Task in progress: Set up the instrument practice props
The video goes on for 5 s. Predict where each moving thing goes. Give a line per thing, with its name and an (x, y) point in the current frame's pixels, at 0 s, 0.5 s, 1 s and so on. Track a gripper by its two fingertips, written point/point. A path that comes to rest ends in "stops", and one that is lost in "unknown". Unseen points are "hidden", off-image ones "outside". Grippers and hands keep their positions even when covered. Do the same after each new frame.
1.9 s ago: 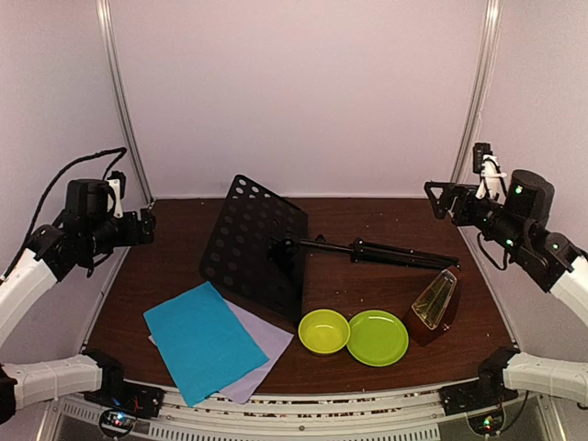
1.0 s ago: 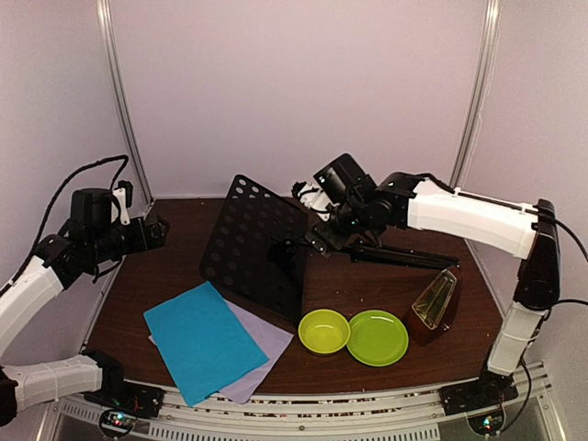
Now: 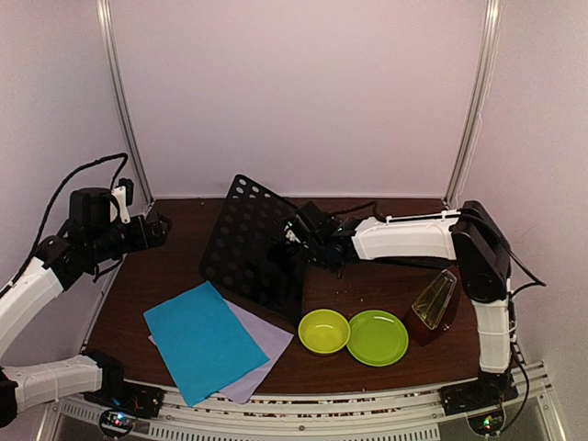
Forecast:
black perforated music stand: (287, 250) (289, 248) (291, 245) (294, 229) (308, 165) (324, 120) (343, 111) (362, 101) (370, 99) (371, 99) (374, 96)
robot's left gripper: (140, 230)/(170, 223) (140, 230)/(171, 223) (140, 230)/(170, 222) (136, 229)/(166, 221) (132, 227)/(163, 218) (134, 225)/(163, 218) (151, 217)/(177, 215) (227, 194)/(256, 208) (288, 186)/(313, 206) (296, 179)/(315, 191) (301, 185)/(307, 189)
robot's right gripper: (320, 249)/(334, 221) (323, 245)/(331, 230) (330, 243)/(333, 235) (330, 231)/(334, 223) (329, 157)/(337, 151) (342, 119)/(351, 115) (355, 88)/(365, 89) (360, 89)/(368, 92) (357, 99)/(366, 102) stops

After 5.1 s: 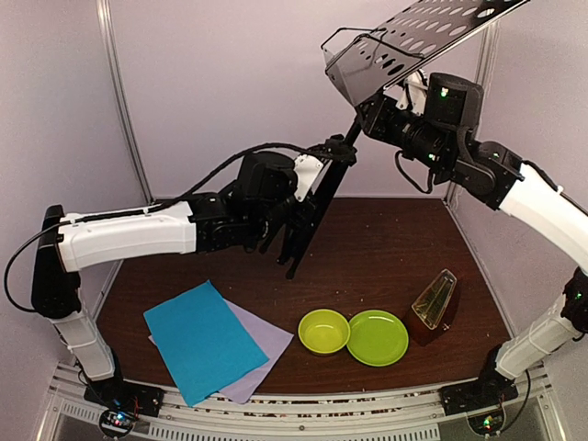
black perforated music stand: (375, 96) (363, 106) (327, 106) (311, 120) (307, 118) (305, 113) (301, 115) (299, 117) stops
robot's left gripper: (302, 186)/(306, 189) (290, 193)/(293, 197) (279, 188)/(282, 192) (263, 184)/(294, 210) (243, 197)/(278, 221) (239, 209)/(274, 231) (239, 224)/(271, 244) (247, 237)/(273, 253) (275, 241)/(285, 247) (277, 241)/(286, 246) (268, 235)/(287, 247)
robot's right gripper: (359, 101)/(367, 105) (355, 95)/(364, 97) (321, 82)/(330, 82) (295, 107)/(303, 104) (294, 116)/(301, 113) (289, 115)/(294, 112) (285, 125)/(288, 122) (283, 129)/(286, 126) (283, 136)/(286, 131) (303, 116)/(316, 98) (316, 184)/(330, 164)

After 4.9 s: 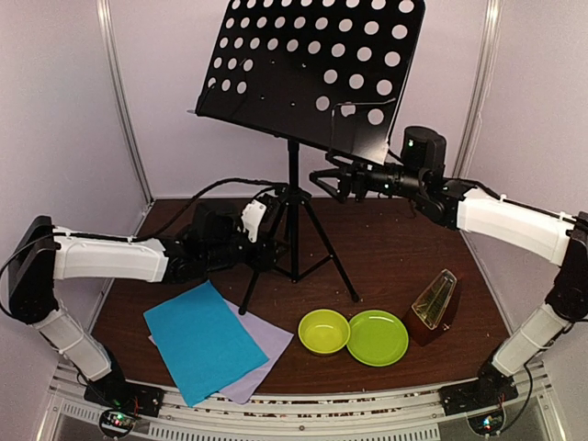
black perforated music stand: (303, 119) (303, 119) (303, 119) (303, 119) (303, 119) (294, 116) (283, 112) (270, 109) (262, 109) (270, 109) (263, 116)
robot's left gripper: (271, 237)/(288, 247) (253, 242)/(274, 258) (254, 270)/(272, 286) (257, 277)/(269, 288) (258, 282)/(262, 286) (255, 285)/(259, 288) (246, 288)/(249, 291) (240, 286)/(244, 289) (259, 288)/(263, 290) (286, 286)/(290, 287) (289, 288)/(293, 289)
robot's right gripper: (312, 176)/(327, 156) (336, 230)/(351, 211) (336, 272)/(350, 255) (335, 278)/(345, 264) (336, 272)/(341, 264) (338, 269)/(341, 266) (336, 268)/(339, 264) (325, 256)/(327, 252) (328, 242)/(330, 239) (339, 232)/(341, 228) (340, 229)/(342, 226)

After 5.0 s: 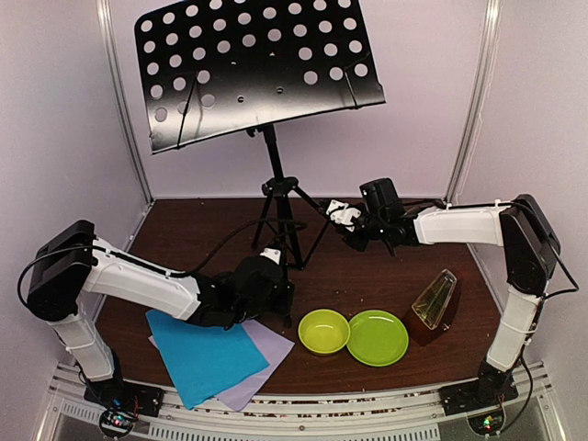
black perforated music stand: (263, 116) (296, 112) (301, 114) (307, 115) stops
blue sheet music: (204, 345) (204, 345) (204, 345) (204, 345) (204, 345) (204, 345) (204, 345) (204, 344) (206, 343) (213, 338) (214, 337)
robot's left gripper: (289, 288)/(293, 289) (294, 293)/(298, 295) (296, 296)/(300, 297) (297, 298)/(301, 300) (274, 300)/(295, 315) (229, 287)/(259, 303) (175, 275)/(208, 275) (180, 302)/(211, 302) (177, 326)/(207, 325) (188, 318)/(216, 314) (189, 317)/(217, 313)
robot's right gripper: (340, 229)/(342, 226) (355, 244)/(358, 238) (360, 253)/(367, 239) (352, 247)/(362, 230) (351, 246)/(363, 228) (360, 238)/(386, 218) (391, 217)/(423, 211) (322, 276)/(350, 272) (260, 336)/(286, 324) (259, 358)/(274, 351) (261, 365)/(276, 359)

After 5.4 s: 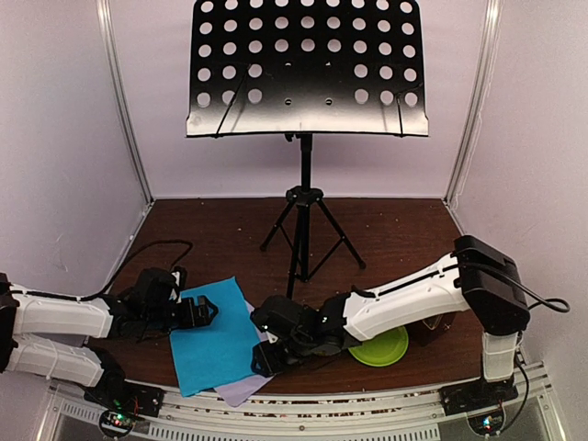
blue sheet music: (215, 337) (216, 336) (214, 334) (212, 326) (222, 300) (236, 277) (242, 272) (234, 298) (238, 327) (250, 350) (252, 346)
robot's left gripper: (191, 316)/(217, 311) (193, 314)/(219, 309) (196, 313)/(222, 307) (188, 316)/(216, 312) (172, 275)/(195, 281) (210, 293)/(229, 329) (227, 311)/(234, 331) (224, 310)/(224, 310) (212, 324)/(212, 324) (208, 338)/(207, 338) (206, 337)/(206, 338)
robot's right gripper: (253, 369)/(270, 364) (238, 363)/(256, 361) (233, 351)/(249, 354) (248, 344)/(248, 344) (248, 300)/(248, 300) (261, 278)/(261, 278) (262, 277)/(262, 277) (264, 279)/(274, 288) (328, 274)/(334, 253) (307, 335)/(305, 287) (303, 352)/(296, 308)

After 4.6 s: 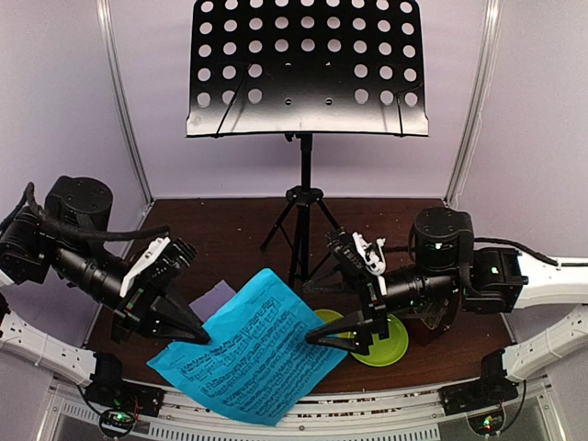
blue sheet music: (252, 353) (252, 345) (271, 344) (277, 346) (301, 289) (336, 148) (342, 97) (347, 53) (342, 55) (337, 56) (332, 57)
robot's left gripper: (207, 339)/(207, 339) (206, 334)/(206, 335) (217, 325)/(217, 325) (227, 325)/(227, 325) (191, 244)/(191, 282) (163, 159)/(180, 185) (153, 86)/(175, 94) (206, 60)/(230, 66) (235, 71)/(256, 78) (239, 80)/(246, 83) (234, 81)/(235, 81)
robot's right gripper: (307, 339)/(303, 291) (299, 356)/(292, 313) (290, 344)/(288, 324) (285, 346)/(285, 344) (307, 298)/(307, 298) (376, 125)/(376, 125) (404, 14)/(404, 14) (376, 15)/(376, 15) stops

